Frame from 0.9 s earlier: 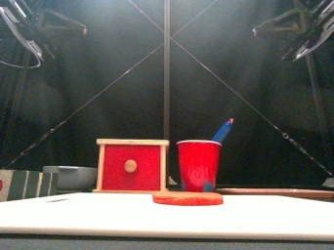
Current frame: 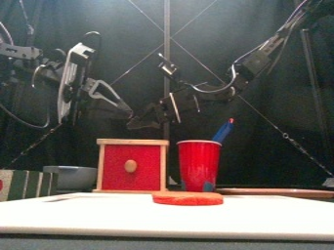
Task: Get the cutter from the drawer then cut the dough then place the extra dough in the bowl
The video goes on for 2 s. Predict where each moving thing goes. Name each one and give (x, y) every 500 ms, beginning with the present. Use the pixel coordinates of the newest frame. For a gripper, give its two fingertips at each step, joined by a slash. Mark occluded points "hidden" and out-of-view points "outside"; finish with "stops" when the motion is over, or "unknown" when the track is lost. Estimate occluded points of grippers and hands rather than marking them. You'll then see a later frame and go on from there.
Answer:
left gripper: (133, 112)/(130, 117) (136, 134)/(127, 148) (138, 156)/(124, 175) (142, 163)/(129, 180) (140, 165)/(132, 177)
right gripper: (127, 127)/(128, 125) (127, 134)/(128, 131) (126, 139)/(127, 137) stops

